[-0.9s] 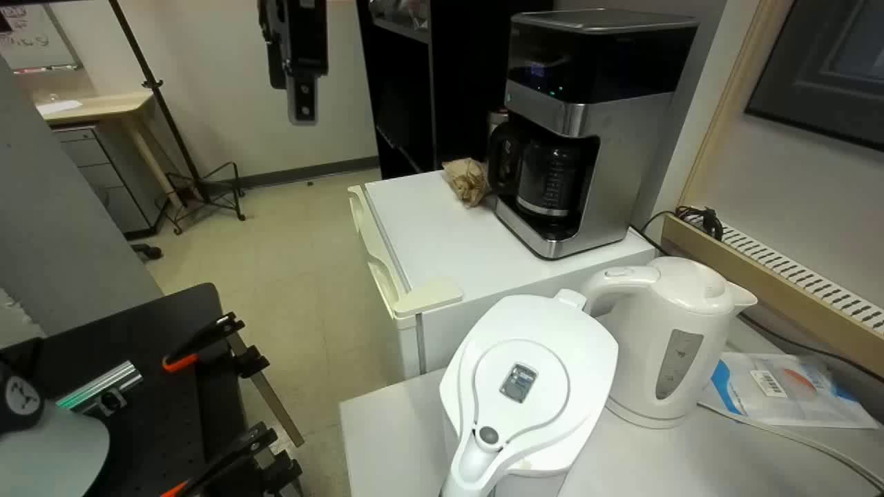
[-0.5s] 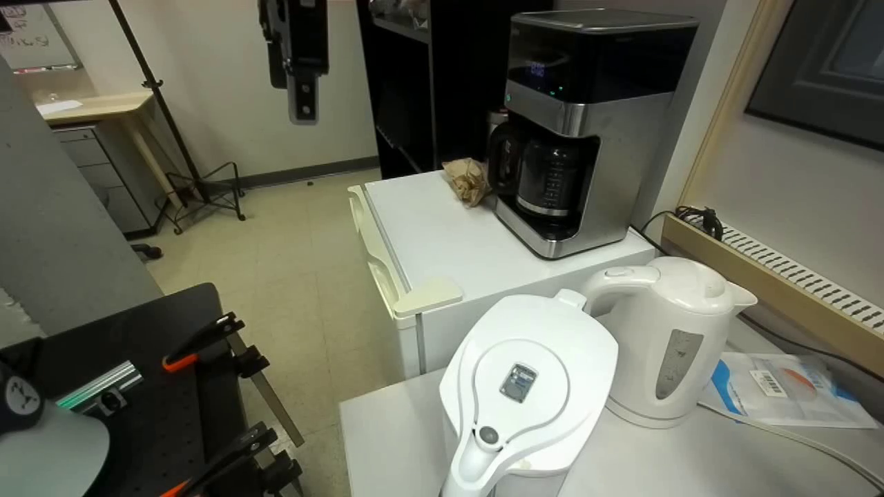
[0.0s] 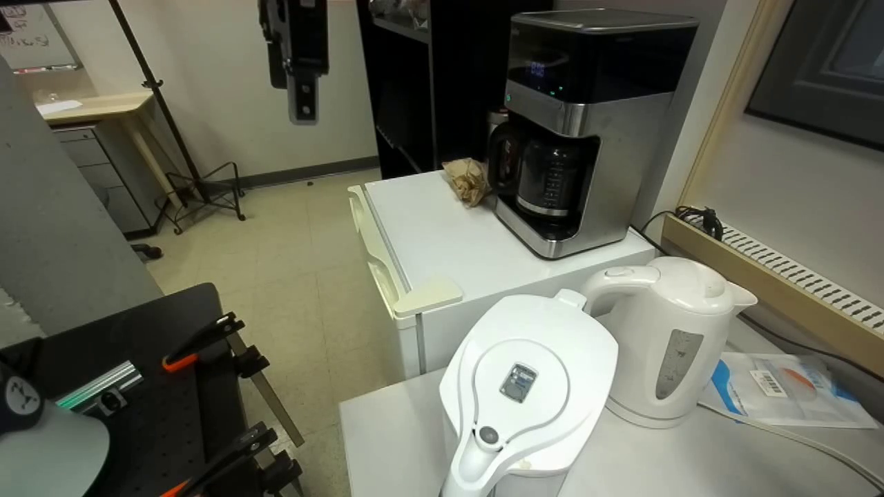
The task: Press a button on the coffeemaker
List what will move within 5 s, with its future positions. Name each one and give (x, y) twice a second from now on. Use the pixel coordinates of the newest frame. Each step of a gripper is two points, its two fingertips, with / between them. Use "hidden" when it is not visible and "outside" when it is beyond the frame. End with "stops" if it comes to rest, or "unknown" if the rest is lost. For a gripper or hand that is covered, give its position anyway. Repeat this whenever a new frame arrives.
gripper: (307, 126)/(288, 95) (341, 124)/(316, 100) (418, 106)/(371, 104) (455, 104)/(413, 112) (471, 103)/(462, 106) (507, 91)/(504, 92) (537, 88)/(535, 89) (547, 101)/(545, 101) (548, 105)/(546, 105) (536, 116)/(534, 117) (496, 127)/(494, 128)

